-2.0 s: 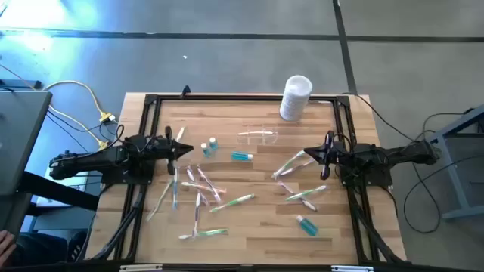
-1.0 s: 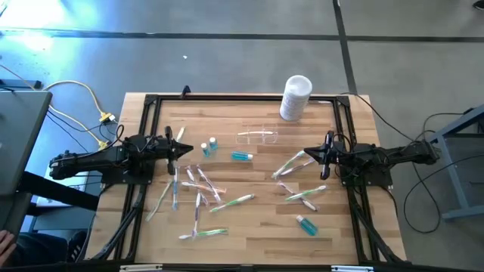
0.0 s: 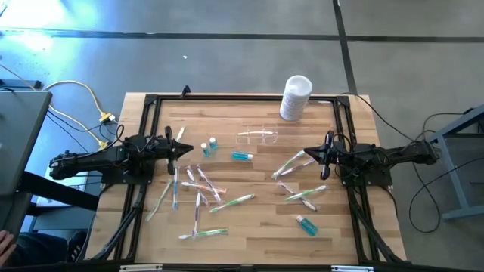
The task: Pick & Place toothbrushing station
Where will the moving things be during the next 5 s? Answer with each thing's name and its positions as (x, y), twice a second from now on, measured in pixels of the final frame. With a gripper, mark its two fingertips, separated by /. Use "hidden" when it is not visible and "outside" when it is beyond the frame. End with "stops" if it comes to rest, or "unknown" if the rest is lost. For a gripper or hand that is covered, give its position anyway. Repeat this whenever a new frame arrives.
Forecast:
robot's left gripper: (193, 149)/(193, 149) (193, 149)/(193, 149) (193, 149)/(193, 150) (193, 149)/(193, 150) (193, 148)/(193, 149) (193, 148)/(193, 149) (190, 141)/(190, 143) (191, 123)/(192, 139) (201, 127)/(202, 143) (201, 128)/(206, 141) (202, 134)/(207, 147)
robot's right gripper: (304, 150)/(304, 150) (304, 150)/(304, 150) (304, 150)/(304, 150) (304, 150)/(304, 150) (304, 150)/(304, 150) (306, 146)/(306, 146) (311, 144)/(311, 144) (314, 149)/(314, 149) (317, 143)/(319, 136) (311, 150)/(314, 136) (309, 152)/(311, 138)

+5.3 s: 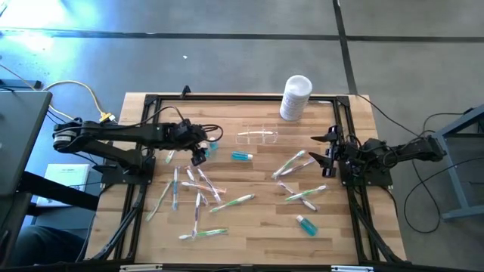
small blue mouthwash bottle: (205, 150) (205, 150) (205, 150) (205, 150) (205, 150) (205, 150) (209, 152) (232, 136) (251, 123) stops
robot's left gripper: (202, 136)/(207, 148) (202, 139)/(208, 151) (202, 141)/(208, 153) (204, 142)/(209, 153) (205, 146)/(207, 150) (205, 146)/(207, 150) (207, 152)/(209, 156) (234, 130)/(236, 134) (251, 120)/(253, 123) (251, 124)/(253, 127) (250, 126)/(253, 129)

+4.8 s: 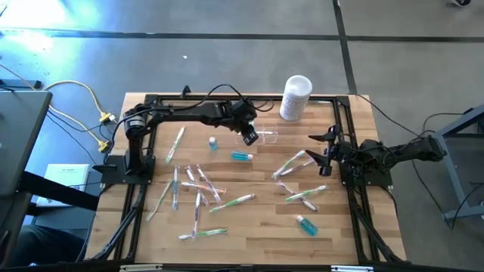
robot's left gripper: (250, 126)/(253, 130) (248, 124)/(251, 127) (250, 128)/(252, 131) (252, 131)/(254, 134) (252, 131)/(254, 134) (251, 130)/(253, 133) (251, 129)/(253, 133) (250, 128)/(255, 134) (252, 127)/(256, 133) (251, 126)/(254, 132) (224, 148)/(227, 157)

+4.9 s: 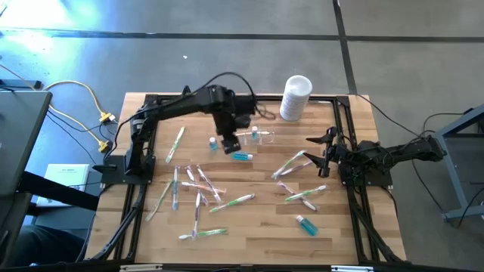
wrapped purple toothbrush: (209, 184) (209, 184) (209, 184) (209, 184) (209, 184) (210, 184) (211, 183) (212, 181) (226, 178) (250, 133) (245, 118)
robot's left gripper: (227, 141)/(229, 149) (212, 172)/(212, 181) (206, 169)/(203, 178) (212, 174)/(208, 182) (212, 177)/(208, 184) (212, 179)/(208, 186) (212, 182)/(211, 184) (210, 178)/(210, 178) (227, 174)/(227, 174) (255, 130)/(255, 130) (242, 115)/(242, 115)
robot's right gripper: (303, 153)/(305, 140) (302, 153)/(305, 140) (302, 153)/(305, 140) (302, 153)/(305, 140) (302, 153)/(305, 141) (302, 153)/(305, 141) (302, 154)/(304, 141) (302, 154)/(303, 142) (300, 156)/(302, 145) (298, 158)/(299, 147) (296, 159)/(298, 148)

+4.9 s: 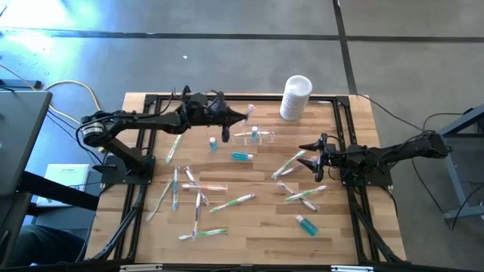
wrapped purple toothbrush: (247, 119) (236, 115) (236, 118) (238, 122) (239, 123) (240, 124) (244, 123) stops
robot's left gripper: (245, 116)/(245, 116) (233, 113)/(233, 113) (236, 118)/(236, 118) (237, 120)/(237, 120) (236, 121)/(237, 123) (235, 120)/(237, 125) (236, 117)/(238, 124) (217, 118)/(218, 125) (203, 169)/(201, 177) (191, 180)/(190, 188) (192, 182)/(191, 190)

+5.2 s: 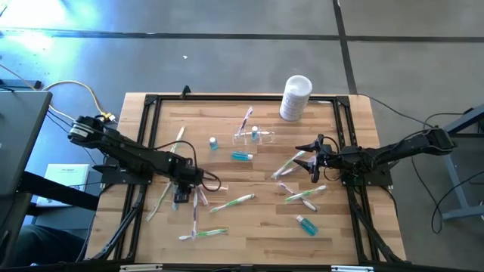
wrapped pink toothbrush: (205, 187) (205, 187) (220, 192) (240, 197) (259, 202) (268, 205) stops
robot's left gripper: (190, 183)/(190, 191) (190, 184)/(189, 189) (187, 181)/(186, 183) (222, 175)/(221, 175) (261, 188)/(260, 187) (271, 190)/(270, 189) stops
robot's right gripper: (293, 160)/(295, 148) (293, 160)/(295, 148) (293, 160)/(295, 148) (294, 164)/(294, 153) (294, 163)/(293, 152) (285, 166)/(285, 155) (269, 174)/(268, 162) (267, 178)/(265, 166) (269, 183)/(265, 171) stops

